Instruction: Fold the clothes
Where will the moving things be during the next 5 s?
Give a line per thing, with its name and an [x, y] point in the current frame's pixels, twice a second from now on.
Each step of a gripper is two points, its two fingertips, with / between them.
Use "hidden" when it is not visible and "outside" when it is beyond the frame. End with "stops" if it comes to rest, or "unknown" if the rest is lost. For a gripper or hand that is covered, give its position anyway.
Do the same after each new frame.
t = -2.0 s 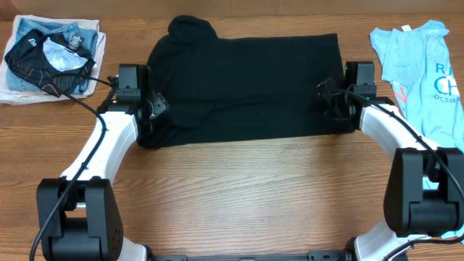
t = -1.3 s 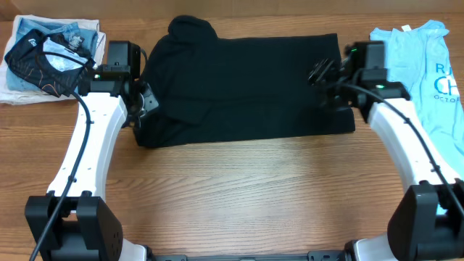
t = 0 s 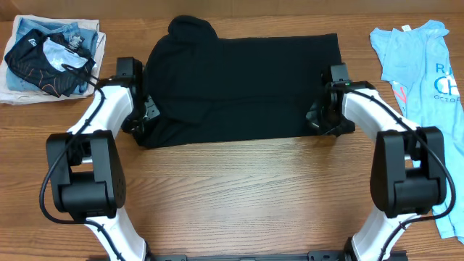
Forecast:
robot's left gripper: [141, 122]/[141, 122] [134, 124]/[134, 123] [115, 128]/[115, 128] [109, 110]/[109, 110] [161, 113]/[184, 100] [181, 116]/[200, 101] [182, 121]/[198, 102] [177, 118]/[190, 100] [179, 114]/[188, 102] [184, 97]/[184, 97] [173, 78]/[183, 67]
robot's right gripper: [315, 127]/[319, 129] [325, 128]/[329, 130] [336, 129]/[340, 131] [336, 121]/[354, 131] [292, 81]/[317, 99] [285, 82]/[311, 100] [288, 83]/[314, 102] stops

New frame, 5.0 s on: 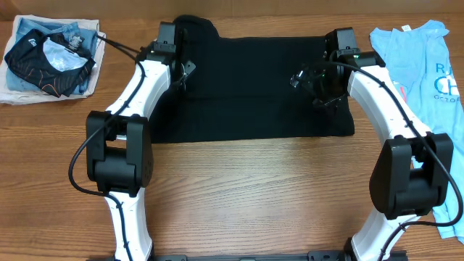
robot's left gripper: [173, 78]/[183, 67] [169, 92]/[194, 74] [177, 95]/[192, 83] [183, 95]/[194, 86] [189, 95]/[192, 92] [197, 75]/[198, 74] [187, 80]/[210, 61] [158, 78]/[178, 55] [172, 99]/[187, 82] [169, 91]/[182, 73] [168, 90]/[178, 75]

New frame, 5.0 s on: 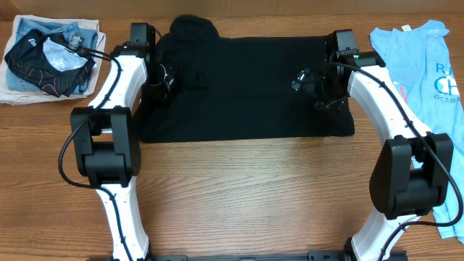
robot's left gripper: [168, 90]/[178, 75] [165, 70]/[167, 68] [143, 70]/[166, 49] [153, 88]/[155, 87] [167, 119]/[167, 119] [144, 116]/[144, 116] [131, 116]/[132, 116] [131, 115]/[131, 115] [125, 113]/[125, 113] [118, 92]/[118, 92] [185, 99]/[185, 99]
robot's right gripper: [293, 89]/[321, 107] [294, 90]/[321, 108] [294, 92]/[322, 110] [304, 100]/[314, 106] [312, 104]/[319, 108] [312, 117]/[319, 120] [318, 117]/[327, 121] [332, 119]/[333, 119] [343, 119]/[344, 119] [350, 114]/[354, 116] [344, 85]/[346, 86]

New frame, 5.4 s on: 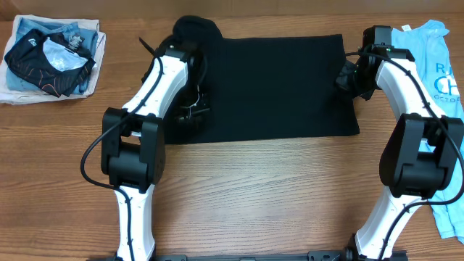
robot's left gripper: [197, 123]/[197, 123] [196, 128]/[197, 127] [192, 136]/[192, 136] [162, 130]/[162, 130] [150, 125]/[150, 125] [157, 114]/[163, 112] [162, 110]/[162, 110] [164, 132]/[164, 132] [159, 138]/[159, 138] [148, 130]/[148, 130] [161, 100]/[173, 96]
robot's right gripper: [341, 89]/[341, 89] [341, 98]/[341, 98] [341, 101]/[341, 101] [344, 101]/[344, 101] [349, 98]/[352, 100] [340, 104]/[348, 108] [333, 128]/[337, 130] [339, 133]/[343, 135] [352, 144]/[353, 144] [350, 114]/[379, 130] [342, 113]/[342, 113]

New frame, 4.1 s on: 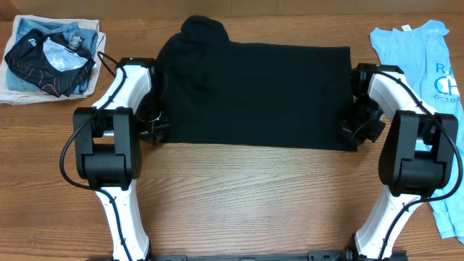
black t-shirt: [245, 92] [245, 92] [245, 92] [244, 94] [241, 102] [234, 122] [231, 128] stops
robot's left gripper: [154, 143]/[154, 143] [147, 114]/[155, 111] [166, 105]/[173, 104] [171, 115]/[174, 114] [160, 139]/[160, 139] [152, 170]/[152, 170] [149, 167]/[151, 166] [137, 127]/[163, 115] [140, 48]/[168, 39] [143, 55]/[166, 45] [137, 66]/[156, 55]
robot's right gripper: [355, 146]/[356, 147] [347, 103]/[373, 117] [338, 118]/[338, 118] [327, 136]/[328, 137] [330, 144]/[330, 145] [341, 159]/[341, 159] [354, 143]/[363, 152] [339, 81]/[363, 103] [318, 44]/[340, 63] [303, 53]/[323, 71] [304, 51]/[324, 69]

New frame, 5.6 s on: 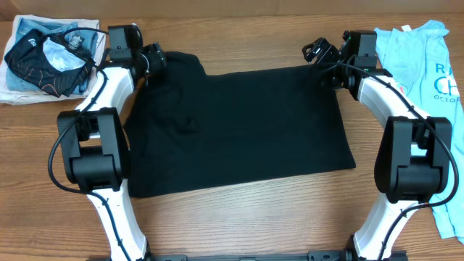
robot's left gripper: [142, 62]/[161, 52] [155, 67]/[169, 60] [160, 59]/[162, 58] [152, 58]/[167, 51] [147, 58]/[171, 49] [146, 56]/[172, 48] [145, 53]/[172, 45] [150, 60]/[174, 53] [157, 59]/[168, 56] [165, 59]/[165, 59] [153, 53]/[153, 53]
robot's right gripper: [304, 50]/[323, 69] [304, 51]/[323, 68] [309, 54]/[322, 66] [312, 57]/[326, 70] [319, 48]/[338, 61] [320, 51]/[342, 63] [317, 53]/[338, 65] [316, 57]/[333, 67] [321, 65]/[323, 66] [323, 62]/[323, 62] [328, 70]/[329, 70]

